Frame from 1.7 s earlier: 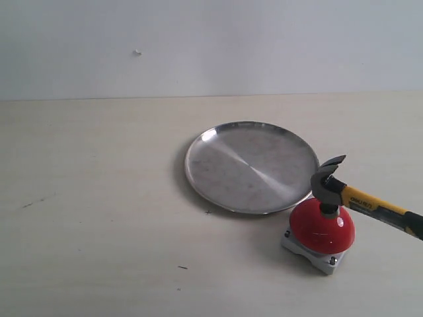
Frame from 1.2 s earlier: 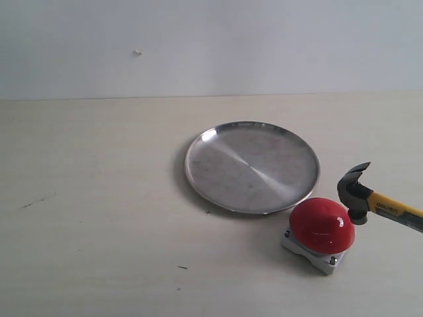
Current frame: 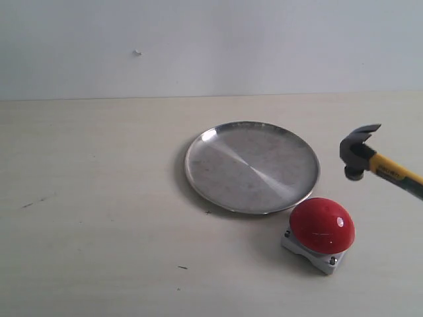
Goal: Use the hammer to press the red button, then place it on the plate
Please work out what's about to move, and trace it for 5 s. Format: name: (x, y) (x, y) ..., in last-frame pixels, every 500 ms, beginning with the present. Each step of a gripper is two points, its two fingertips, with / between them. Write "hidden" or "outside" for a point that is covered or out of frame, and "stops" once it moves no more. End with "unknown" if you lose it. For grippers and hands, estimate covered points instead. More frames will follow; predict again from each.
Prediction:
black and yellow claw hammer: (381, 165) (392, 146) (403, 126) (399, 128) (375, 146) (409, 119) (387, 142) (375, 163) (368, 181) (365, 169) (364, 138)

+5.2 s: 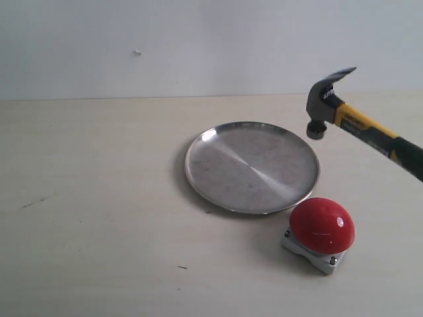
black and yellow claw hammer: (364, 126) (350, 98) (342, 87) (299, 106) (280, 110) (274, 117) (268, 123) (257, 133) (252, 143) (251, 148) (250, 151)
red dome button on grey base: (319, 234) (335, 208) stops
robot's right gripper: outside (403, 187)/(419, 175) (322, 112)/(339, 113) (279, 137)/(293, 143) (272, 123)/(285, 128) (308, 65)/(321, 73) (254, 127)/(265, 134) (233, 149)/(243, 155) (236, 161)/(247, 167) (236, 158)/(246, 164) (234, 166)/(244, 172)

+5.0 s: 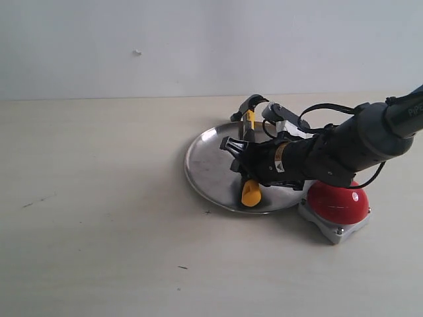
robot's right gripper: (234, 166)/(244, 172) (231, 164)/(245, 171) (227, 160)/(251, 173) (236, 130)/(261, 142) (294, 108)/(294, 108) outside outside outside outside outside outside

